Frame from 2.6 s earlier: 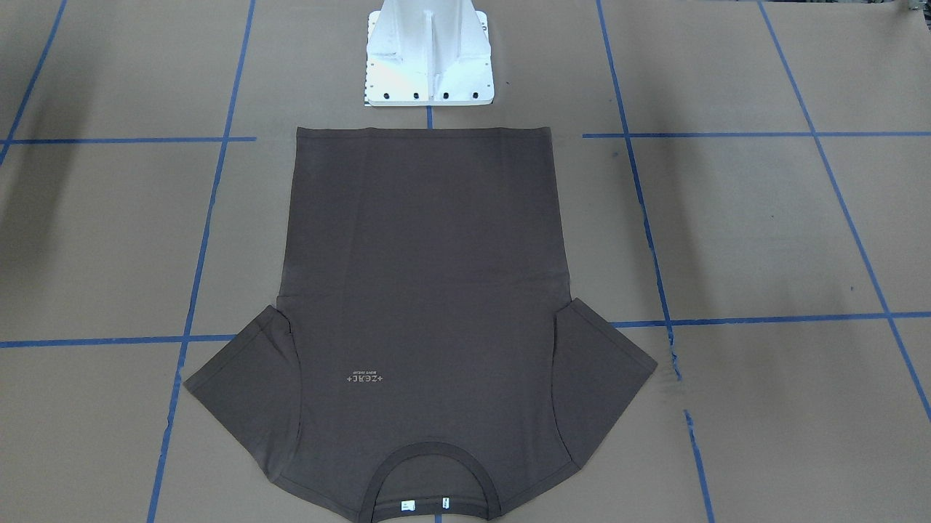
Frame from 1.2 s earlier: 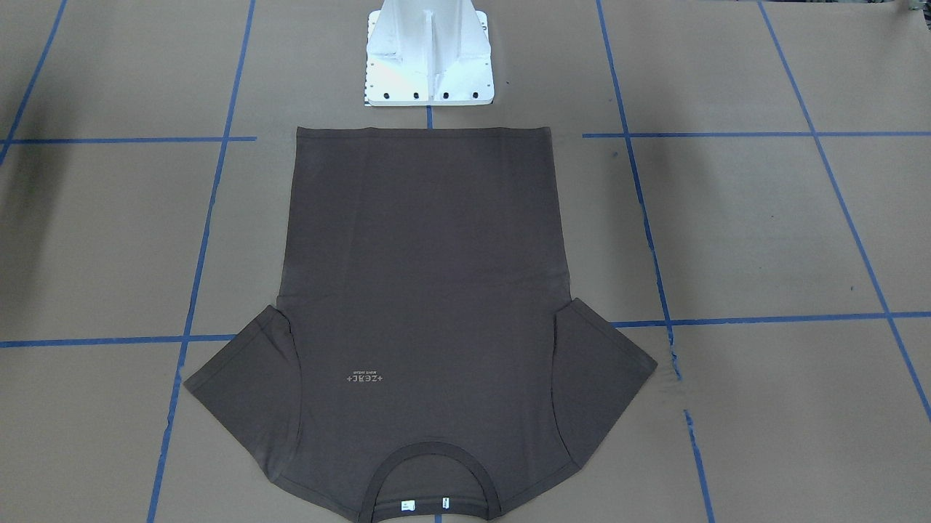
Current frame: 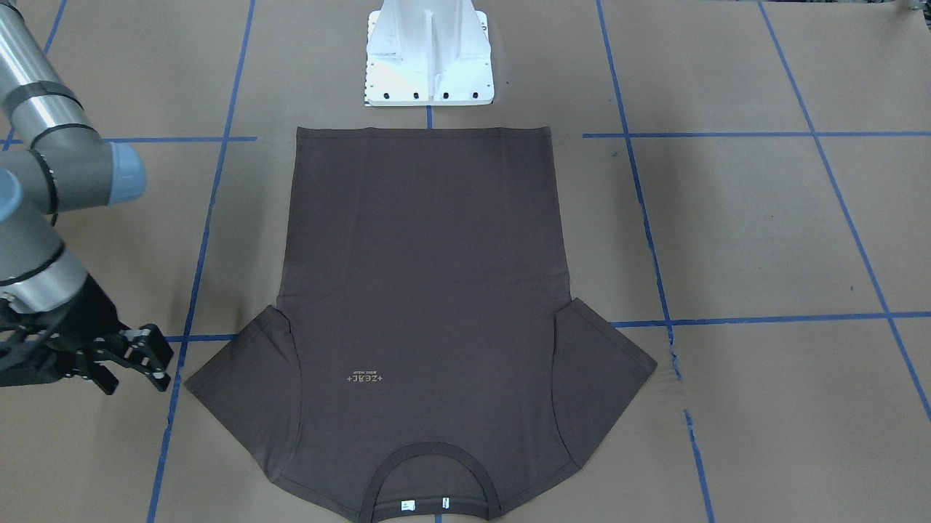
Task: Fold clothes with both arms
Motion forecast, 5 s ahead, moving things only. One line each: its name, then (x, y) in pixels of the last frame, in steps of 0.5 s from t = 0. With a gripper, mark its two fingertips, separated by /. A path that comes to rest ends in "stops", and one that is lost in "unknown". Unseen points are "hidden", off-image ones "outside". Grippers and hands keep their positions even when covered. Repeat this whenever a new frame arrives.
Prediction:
robot's left gripper: outside outside outside outside outside outside outside outside outside outside (923, 290)/(857, 268)
robot's right gripper: (162, 386)/(109, 390) (196, 394)/(157, 397) (208, 389)/(175, 392) (212, 387)/(182, 389) (214, 386)/(185, 388) (210, 388)/(195, 389) (237, 398)/(236, 398) (326, 385)/(325, 385) (351, 380)/(338, 380) (337, 396)/(284, 398) (139, 395)/(64, 409)

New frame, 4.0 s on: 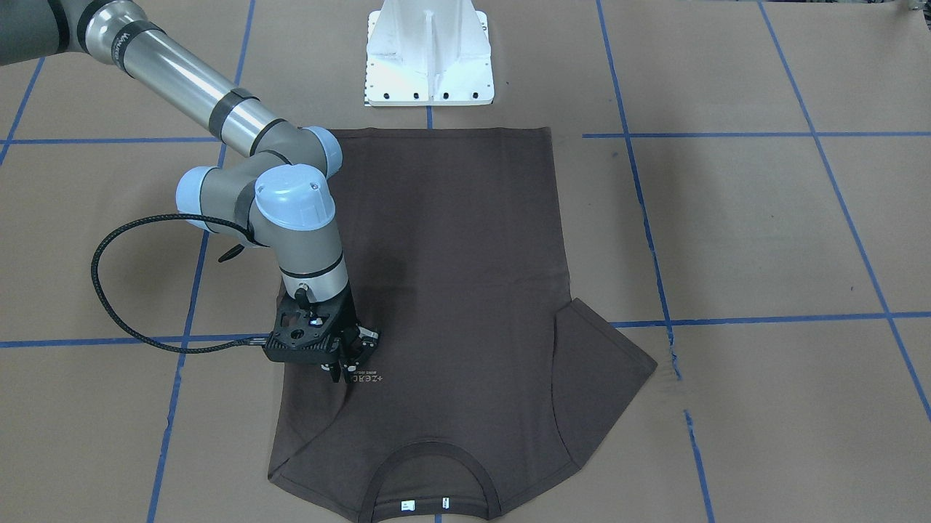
robot's left gripper: outside outside (926, 289)/(859, 267) (778, 337)/(733, 332) (693, 365)/(660, 368) (667, 362)/(635, 364) (660, 361)/(631, 363) (660, 364)/(631, 365) (653, 368)/(634, 368) (624, 373)/(622, 373) (563, 365)/(561, 365)
robot's right gripper: (350, 380)/(338, 380) (339, 395)/(286, 397) (145, 396)/(71, 409) outside outside outside stops

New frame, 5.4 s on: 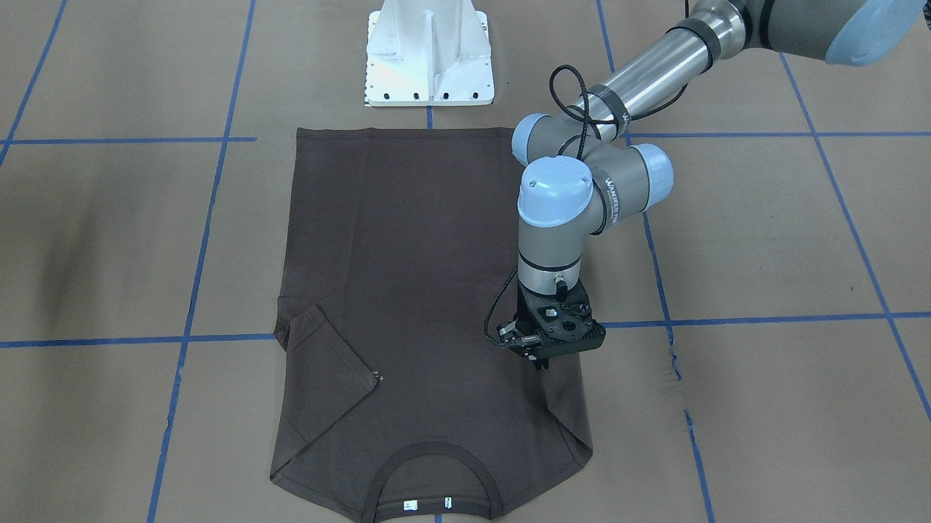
robot's left gripper: (542, 366)/(540, 366) (567, 344)/(519, 344) (584, 263)/(529, 254) (572, 184)/(523, 173) (556, 145)/(516, 142) (556, 144)/(525, 144) (557, 141)/(528, 140) (553, 139)/(529, 138) (548, 138)/(532, 137) (538, 136)/(537, 136) (533, 135)/(532, 135)
robot's right gripper: outside outside (128, 238)/(69, 246) (248, 158)/(198, 160) (288, 128)/(242, 129) (291, 125)/(245, 127) (291, 125)/(246, 126) (292, 125)/(246, 126) (291, 125)/(246, 126) (293, 124)/(247, 125) (300, 120)/(264, 119)

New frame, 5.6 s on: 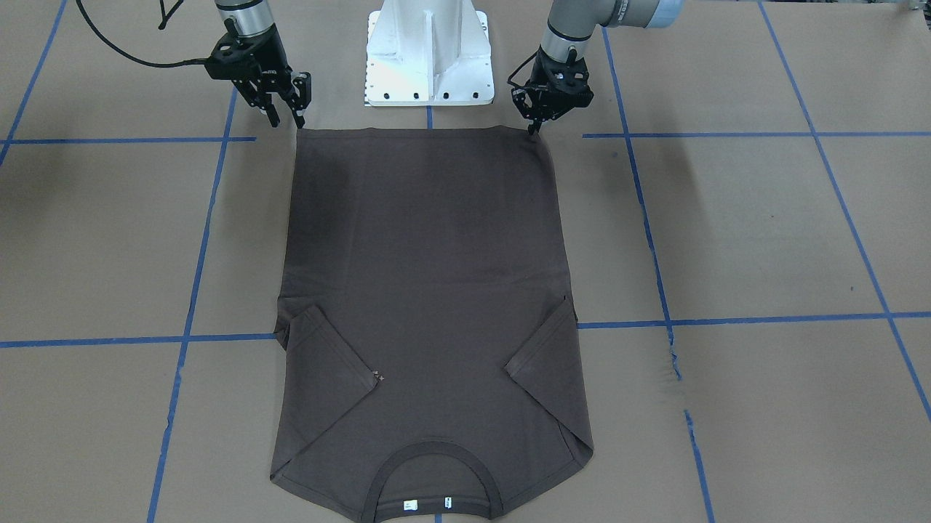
dark brown t-shirt: (428, 325) (428, 325) (428, 325) (427, 321) (426, 317) (427, 328) (429, 340) (430, 356) (431, 374) (432, 392) (432, 394)
robot's left gripper: (532, 136)/(530, 135) (532, 136)/(531, 136) (532, 137)/(531, 136) (532, 136)/(531, 136) (532, 116)/(531, 116) (553, 134)/(552, 134) (589, 202)/(587, 202) (597, 291)/(595, 291) (608, 369)/(606, 369) (604, 413)/(602, 413) (604, 417)/(602, 417)
robot's right gripper: (303, 130)/(280, 129) (313, 137)/(292, 136) (311, 138)/(296, 138) (307, 136)/(305, 136) (295, 120)/(294, 120) (268, 131)/(267, 131) (267, 186)/(266, 186) (268, 279)/(266, 279) (275, 377)/(274, 376) (274, 410)/(272, 410) (267, 413)/(265, 412)

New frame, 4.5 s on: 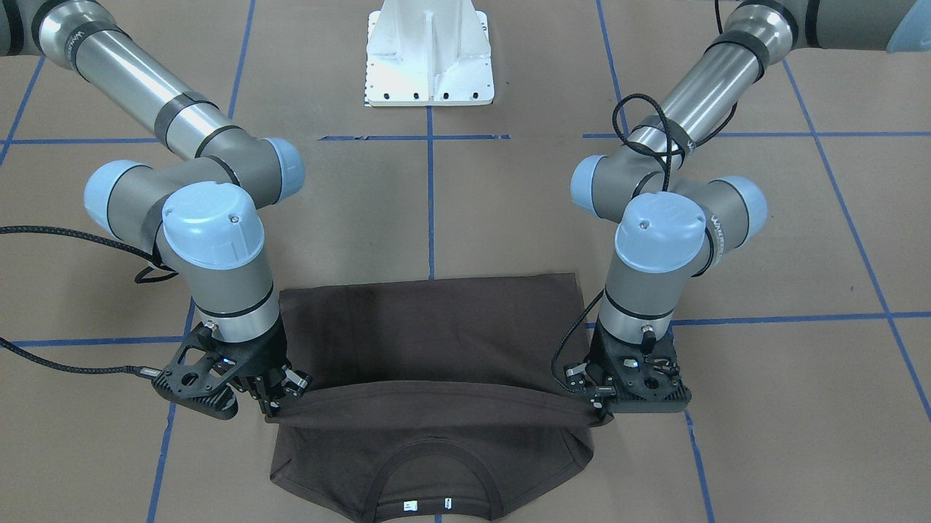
dark brown t-shirt: (432, 394) (432, 394) (433, 394) (433, 394) (436, 394) (442, 395) (447, 396) (462, 399) (490, 406) (517, 413) (519, 414)
robot's left gripper: (604, 414)/(602, 414) (604, 417)/(601, 417) (635, 368)/(592, 361) (623, 292)/(576, 285) (585, 287)/(561, 287) (578, 294)/(558, 294) (567, 294)/(566, 294) (634, 341)/(634, 341) (678, 441)/(677, 441) (713, 476)/(692, 475) (725, 444)/(662, 431)
robot's right gripper: (273, 411)/(272, 410) (267, 413)/(264, 412) (284, 407)/(243, 399) (291, 392)/(228, 384) (292, 390)/(228, 382) (289, 389)/(226, 381) (287, 389)/(224, 380) (289, 388)/(226, 379) (294, 385)/(231, 377) (309, 384)/(249, 376) (353, 401)/(306, 394)

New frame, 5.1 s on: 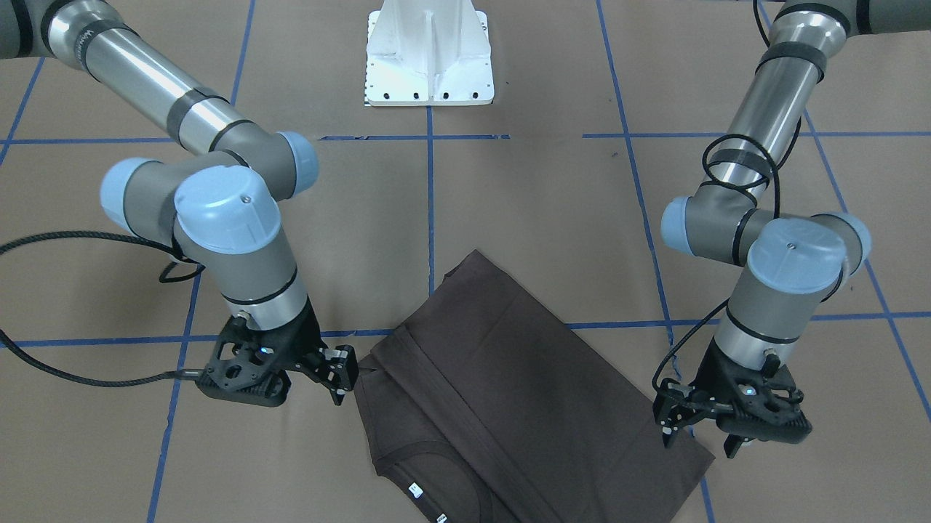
dark brown t-shirt: (519, 414) (519, 414) (519, 414) (519, 414) (519, 414) (519, 414) (509, 405) (495, 393) (447, 318) (429, 291) (423, 285)
robot's left gripper: (725, 441)/(659, 427) (727, 431)/(661, 416) (730, 426)/(664, 411) (731, 425)/(665, 410) (731, 425)/(665, 410) (731, 425)/(665, 410) (732, 425)/(666, 410) (732, 423)/(666, 408) (728, 422)/(663, 406) (719, 415)/(655, 399) (719, 410)/(655, 393)
robot's right gripper: (358, 399)/(313, 393) (372, 383)/(334, 379) (373, 380)/(340, 376) (378, 380)/(345, 376) (382, 381)/(350, 377) (372, 382)/(353, 380) (362, 383)/(361, 383) (368, 312)/(366, 312) (370, 181)/(368, 181) (355, 158)/(354, 158) (355, 153)/(342, 153)

